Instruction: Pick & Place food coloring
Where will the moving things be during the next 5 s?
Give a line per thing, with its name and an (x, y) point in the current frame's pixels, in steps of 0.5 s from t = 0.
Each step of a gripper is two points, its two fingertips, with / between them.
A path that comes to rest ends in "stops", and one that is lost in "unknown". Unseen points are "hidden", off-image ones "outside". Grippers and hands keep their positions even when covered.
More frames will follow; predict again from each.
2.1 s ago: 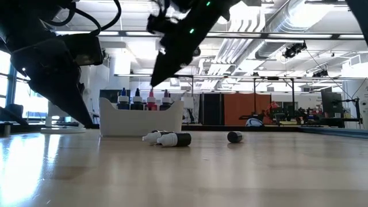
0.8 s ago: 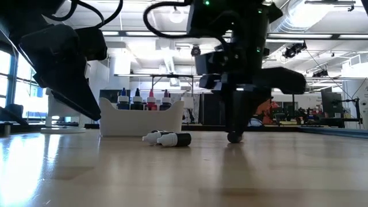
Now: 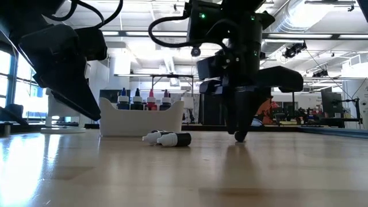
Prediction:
dark food coloring bottle with white cap: (240, 136) (240, 136) (240, 136) (284, 136) (328, 136) (347, 136) (358, 136) (362, 137) (366, 137) hidden hidden
robot's left gripper: (99, 118)/(99, 113) (99, 118)/(99, 113) (99, 118)/(99, 113) (100, 117)/(100, 113) (101, 116)/(101, 111) (101, 115)/(102, 108) (104, 112)/(105, 105) (104, 112)/(105, 105) (104, 112)/(105, 105) (104, 112)/(105, 105) (107, 109)/(108, 101)
robot's right gripper: (242, 135)/(233, 133) (241, 121)/(230, 119) (242, 129)/(232, 128) (247, 143)/(237, 141) (298, 96)/(297, 95) (335, 135)/(338, 134) (344, 139)/(346, 138) (350, 140)/(351, 138) (354, 139)/(354, 138) (297, 128)/(297, 128) (308, 96)/(305, 102)

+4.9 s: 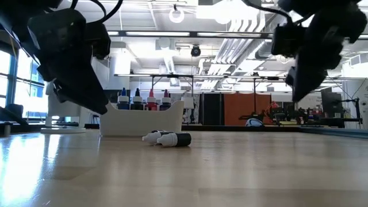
dark food coloring bottle with white cap: hidden hidden hidden hidden hidden hidden hidden hidden (206, 67) (169, 97) hidden
robot's left gripper: (106, 111)/(107, 103) (109, 107)/(111, 98) (110, 107)/(111, 97) (110, 107)/(111, 97) (111, 106)/(113, 97) (111, 106)/(112, 98) (109, 107)/(110, 99) (109, 108)/(109, 99) (111, 106)/(111, 96) (111, 106)/(111, 96) (116, 100)/(117, 89)
robot's right gripper: (294, 97)/(292, 101) outside outside outside outside outside outside outside (196, 62)/(198, 64) (160, 101)/(163, 100) (159, 102)/(163, 100)

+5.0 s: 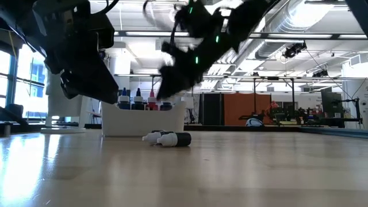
dark food coloring bottle with white cap: (158, 138) (158, 138) (158, 138) (160, 138) (163, 138) (163, 138) (163, 138) (164, 138) (164, 126) (162, 109) hidden
robot's left gripper: (116, 100)/(117, 89) (127, 99)/(127, 90) (148, 119)/(152, 115) (154, 137)/(160, 137) (151, 139)/(156, 140) (155, 137)/(161, 138) (155, 143)/(160, 142) (157, 144)/(160, 144) (159, 143)/(160, 143) (140, 85)/(142, 85) (132, 99)/(136, 100)
robot's right gripper: (159, 102)/(163, 100) (199, 62)/(200, 63) (209, 108)/(209, 110) (191, 135)/(192, 136) (190, 135)/(191, 136) (177, 137)/(179, 138) (181, 145)/(183, 144) (192, 139)/(192, 139) (191, 139)/(191, 139) (195, 144)/(196, 142) (190, 137)/(191, 136)

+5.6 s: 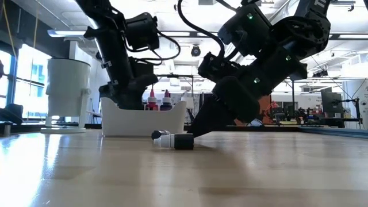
black food coloring bottle with white cap: (175, 141) (175, 141) (175, 141) (175, 141) (175, 141) (165, 123) (150, 95) hidden hidden hidden hidden
dark blue food coloring bottle with white cap: (161, 136) (161, 136) (161, 136) (161, 136) (161, 136) (161, 136) (161, 136) (161, 136) (161, 136) (165, 136) (174, 136)
robot's left gripper: (136, 117)/(140, 117) (137, 117)/(141, 118) (137, 117)/(142, 117) (151, 93)/(158, 89) (123, 36)/(126, 31) (99, 58)/(94, 47) (94, 73)/(89, 64) (93, 74)/(88, 66) (90, 76)/(85, 66) stops
robot's right gripper: (188, 136)/(189, 134) (164, 86)/(164, 94) (178, 109)/(177, 113) (179, 109)/(177, 113) (179, 147)/(179, 144) (175, 151)/(176, 149) (138, 76)/(142, 76) (147, 102)/(150, 101) (142, 99)/(141, 99) (162, 128)/(157, 123) (169, 147)/(165, 141)

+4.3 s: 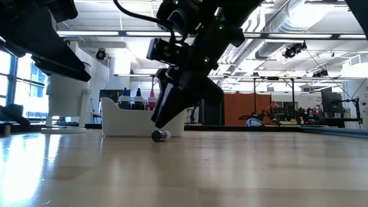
dark blue food coloring bottle with white cap: (161, 136) (172, 136) (178, 136) (181, 136) (184, 136) (181, 135) (163, 101) hidden hidden hidden hidden
robot's left gripper: (90, 77)/(84, 67) (90, 76)/(85, 66) (90, 76)/(85, 66) (90, 76)/(85, 66) (88, 77)/(83, 66) (88, 77)/(83, 66) (91, 75)/(86, 63) (88, 76)/(84, 63) (84, 40)/(78, 21) (73, 51)/(67, 38) (89, 62)/(81, 52)
robot's right gripper: (158, 124)/(154, 118) (166, 142)/(161, 136) (170, 148)/(169, 146) (162, 138)/(162, 135) (181, 142)/(180, 138) (185, 148)/(185, 146) (136, 72)/(139, 72) (154, 102)/(157, 100) (171, 61)/(174, 58) (251, 42)/(252, 43) (278, 43)/(278, 45)

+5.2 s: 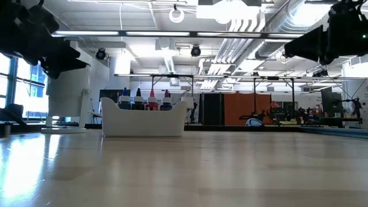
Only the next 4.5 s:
robot's left gripper: (86, 63)/(80, 54) (89, 55)/(81, 46) stops
robot's right gripper: (284, 47)/(285, 50) (291, 40)/(288, 44) stops

